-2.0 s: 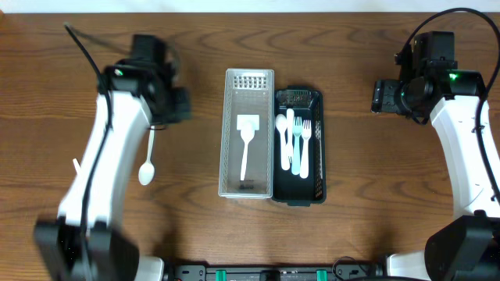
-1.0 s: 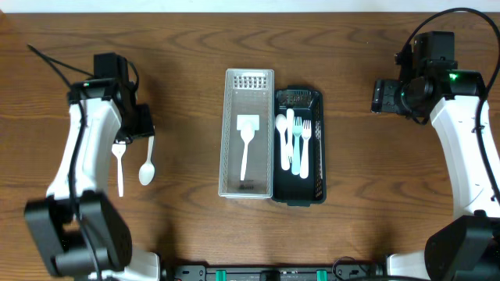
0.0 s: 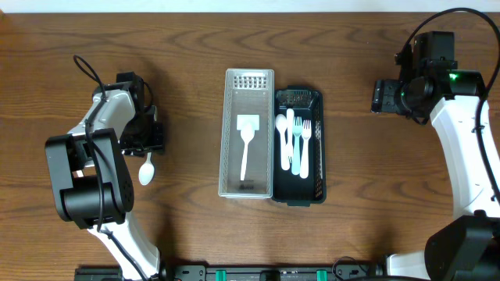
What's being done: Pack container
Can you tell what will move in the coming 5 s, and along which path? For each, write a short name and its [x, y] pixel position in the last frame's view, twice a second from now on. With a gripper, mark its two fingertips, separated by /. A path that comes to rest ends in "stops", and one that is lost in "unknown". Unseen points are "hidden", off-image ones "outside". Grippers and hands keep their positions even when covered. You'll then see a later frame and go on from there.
white plastic spoon: [148, 156] [152, 157] [155, 156] [155, 156] [155, 157] [161, 152] [199, 139] [248, 138] [246, 148] stops
robot's left gripper: [144, 155]/[161, 153] [152, 156]/[158, 156] [155, 156]/[156, 156] [155, 156]/[156, 156] [155, 156]/[156, 156] [152, 154]/[153, 154] [210, 127]/[211, 127] [252, 134]/[252, 134] [233, 131]/[256, 137] [138, 124]/[180, 122] [88, 149]/[125, 136]

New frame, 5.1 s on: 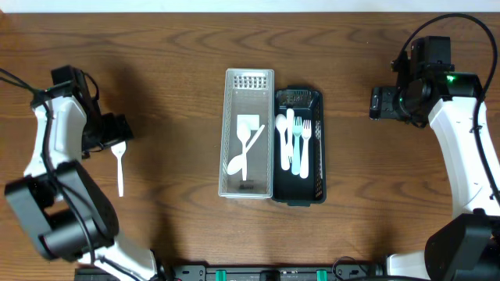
white plastic spoon: [119, 164] [119, 164] [119, 164] [123, 162] [125, 162] [152, 140] [203, 136] [251, 153] [258, 162] stops
robot's left gripper: [90, 154]/[127, 141] [109, 164]/[142, 153] [118, 162]/[134, 157] [124, 160]/[129, 158] [126, 159]/[127, 159] [138, 136]/[139, 136] [235, 125]/[236, 125] [247, 140]/[258, 145] [169, 110]/[212, 120] [50, 167]/[84, 140] [65, 190]/[90, 161]

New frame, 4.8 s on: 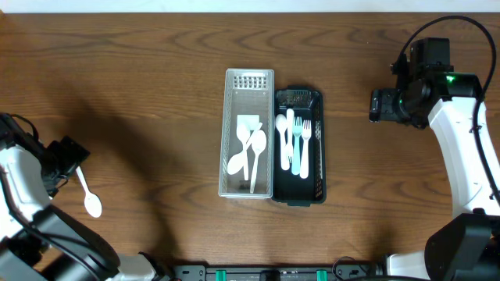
white plastic spoon: [87, 188] [87, 188] [87, 188] [87, 188] [87, 187] [88, 186] [90, 185] [157, 145] [212, 128] [235, 142] [235, 144]
robot's left gripper: [57, 187]/[84, 157] [76, 196]/[100, 168] [79, 198]/[102, 173] [83, 193]/[96, 180] [88, 188]/[92, 184] [89, 187]/[91, 185] [93, 184]/[93, 183] [136, 124]/[137, 123] [225, 121]/[226, 121] [234, 137]/[235, 137] [230, 132]/[231, 132]

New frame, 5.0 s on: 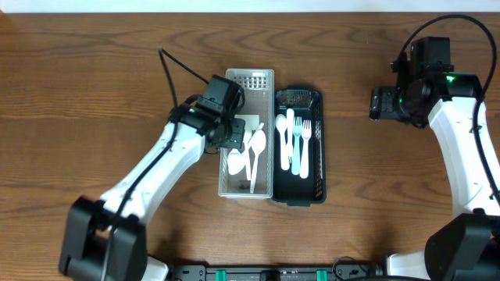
robot's left gripper: [230, 132]/[231, 132] [187, 136]/[188, 136] [184, 138]/[185, 138] [172, 144]/[172, 144] [170, 144]/[171, 144] [170, 144]/[171, 144] [168, 114]/[169, 114] [125, 95]/[167, 90] [108, 112]/[157, 106] [106, 177]/[154, 169] [111, 202]/[157, 196]
robot's right gripper: [372, 106]/[404, 109] [373, 101]/[405, 104] [372, 102]/[405, 105] [372, 102]/[405, 105] [372, 102]/[405, 105] [372, 102]/[405, 105] [362, 79]/[398, 77] [352, 67]/[393, 62] [375, 91]/[424, 89] [367, 162]/[413, 161] [366, 175]/[410, 175]

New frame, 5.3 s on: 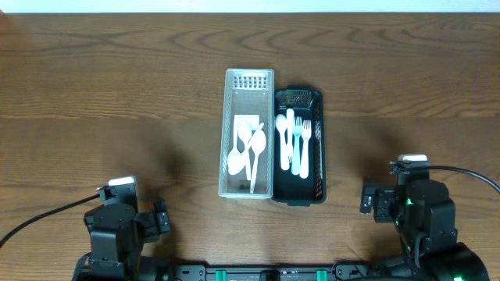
robot's left gripper: [111, 202]/[157, 196] [111, 202]/[157, 196] [111, 202]/[157, 196] [111, 202]/[157, 196] [111, 202]/[157, 196] [110, 204]/[155, 197] [99, 198]/[144, 185] [122, 161]/[165, 157] [127, 158]/[171, 160] stops
robot's right gripper: [366, 177]/[410, 177] [383, 170]/[428, 175] [367, 157]/[411, 156] stops

